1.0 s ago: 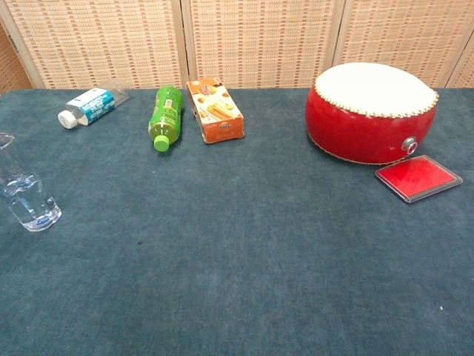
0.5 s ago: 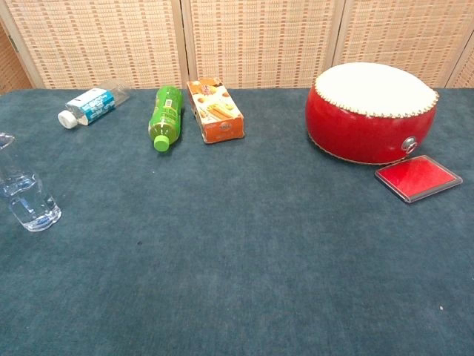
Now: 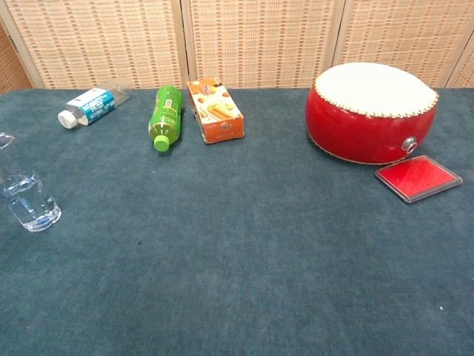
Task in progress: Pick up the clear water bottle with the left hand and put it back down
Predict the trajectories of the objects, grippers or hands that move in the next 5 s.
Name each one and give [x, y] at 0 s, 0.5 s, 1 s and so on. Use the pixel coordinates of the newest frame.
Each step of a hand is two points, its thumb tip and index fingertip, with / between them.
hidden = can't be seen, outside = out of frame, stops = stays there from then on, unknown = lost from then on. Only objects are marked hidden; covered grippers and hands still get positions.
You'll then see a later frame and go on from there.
clear water bottle with white cap: [18, 182] [18, 182] [22, 179] [24, 182] [8, 125] [3, 105] [19, 103] [0, 100] [7, 116] [2, 125] [0, 78]
left black robot hand: outside outside [27, 183]/[30, 154] [28, 170]/[37, 154] outside [9, 95]/[14, 73] [4, 89]/[13, 69] outside [14, 103]/[19, 82] [9, 113]/[13, 93] outside

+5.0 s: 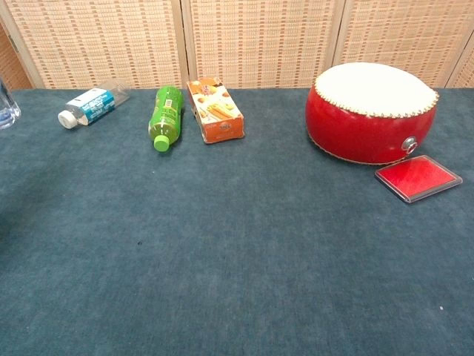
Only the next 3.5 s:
clear water bottle with white cap: [0, 78] [10, 113] [2, 102] [35, 149] [37, 167] [30, 166] [21, 169] [21, 169]
left black robot hand: outside [16, 97]/[22, 81] [0, 85]/[7, 63] [48, 139]/[42, 115] [53, 163]/[47, 129] [44, 153]/[34, 101] [19, 122]/[9, 65] outside

